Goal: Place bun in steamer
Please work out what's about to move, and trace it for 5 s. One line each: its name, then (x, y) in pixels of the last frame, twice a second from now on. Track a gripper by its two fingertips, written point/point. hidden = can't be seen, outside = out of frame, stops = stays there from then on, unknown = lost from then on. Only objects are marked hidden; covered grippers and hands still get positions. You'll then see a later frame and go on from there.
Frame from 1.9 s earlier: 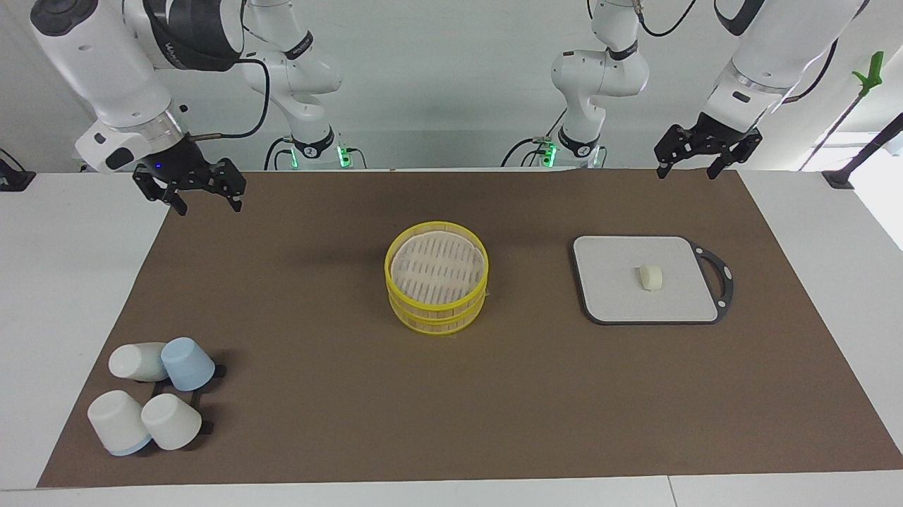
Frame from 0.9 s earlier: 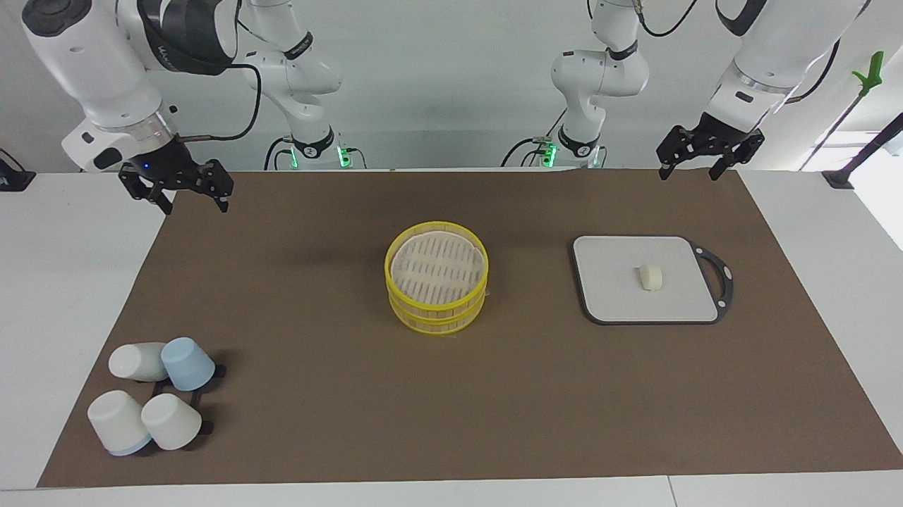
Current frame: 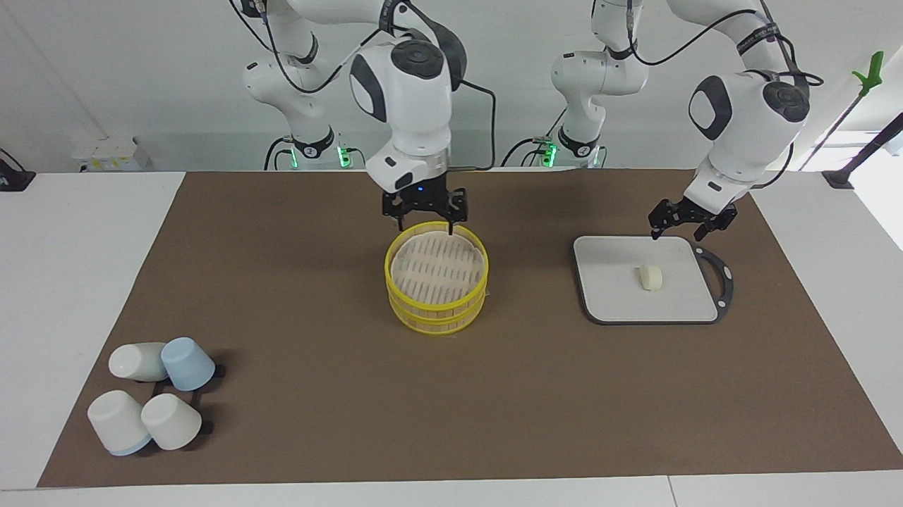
yellow-rimmed bamboo steamer lid: (436, 269) (436, 269) (436, 269) (436, 269) (435, 266) (372, 277) (309, 290) (293, 292) stops
small white bun: (650, 277) (650, 277) (650, 277) (650, 277) (650, 279) (650, 276) (590, 268) (494, 263) (453, 281) (446, 288) (446, 289)
robot's left gripper: (657, 238)/(697, 239) (642, 262)/(679, 262) (636, 273)/(673, 273) (630, 278)/(666, 278) (636, 280)/(657, 281) (643, 278)/(658, 278) (585, 267)/(601, 264) (479, 266)/(494, 262) (435, 284)/(450, 281) (433, 294)/(457, 289) (447, 284)/(484, 274)
robot's right gripper: (403, 229)/(448, 233) (461, 249)/(502, 252) (472, 248)/(512, 251) (473, 255)/(504, 258) (485, 263)/(490, 264) (441, 270)/(445, 270) (356, 278)/(360, 278) stops

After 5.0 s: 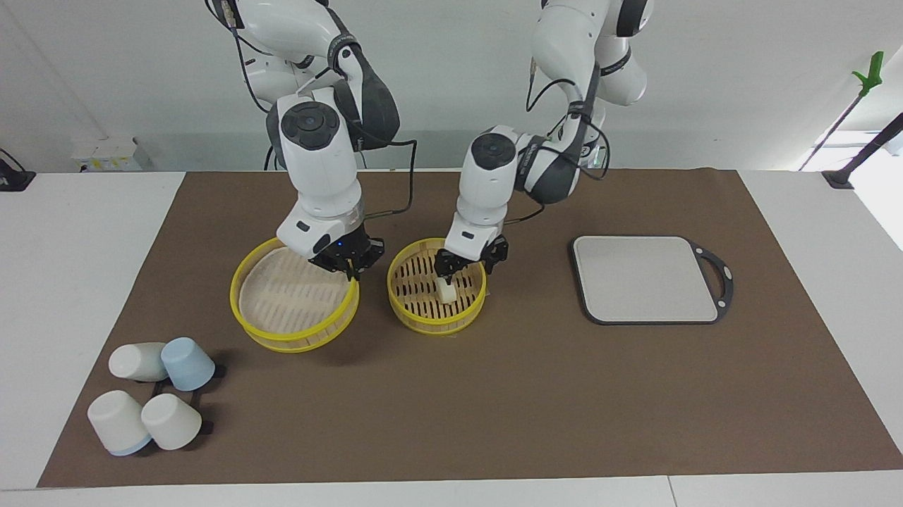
yellow-rimmed bamboo steamer lid: (295, 293) (350, 276) (437, 261) (440, 270) stops
robot's left gripper: (450, 283)/(487, 273) (559, 240)/(597, 230) (644, 215)/(688, 208) (675, 191)/(720, 187) (675, 179)/(722, 177) stops
robot's right gripper: (352, 278)/(356, 278) (406, 262)/(410, 262) (490, 257)/(494, 257) (496, 268)/(500, 268) (489, 270)/(492, 270) (485, 266)/(488, 266) (484, 265)/(487, 265) (481, 265)/(488, 265) (445, 261)/(485, 260) (331, 269)/(382, 262) (239, 221)/(294, 214)

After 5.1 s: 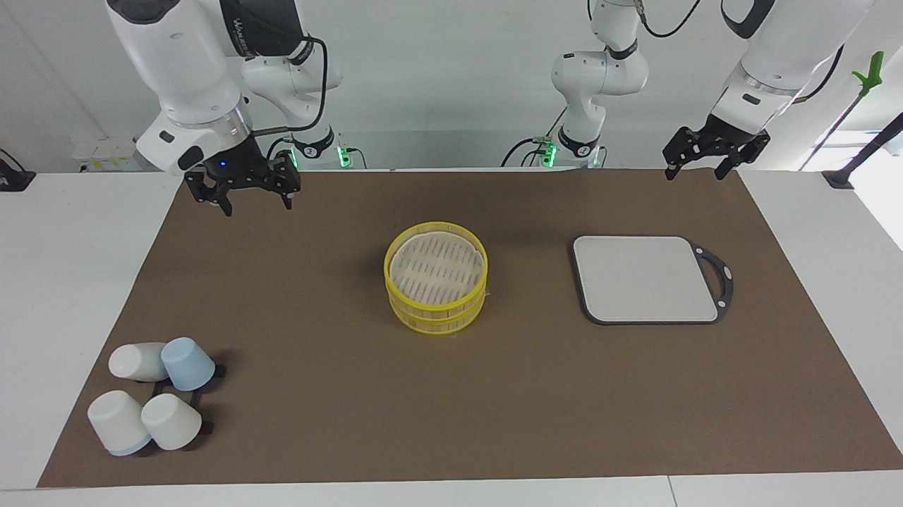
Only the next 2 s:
robot's right gripper: (232, 212)/(287, 206) (206, 185)/(259, 183) (178, 184)/(230, 183) stops

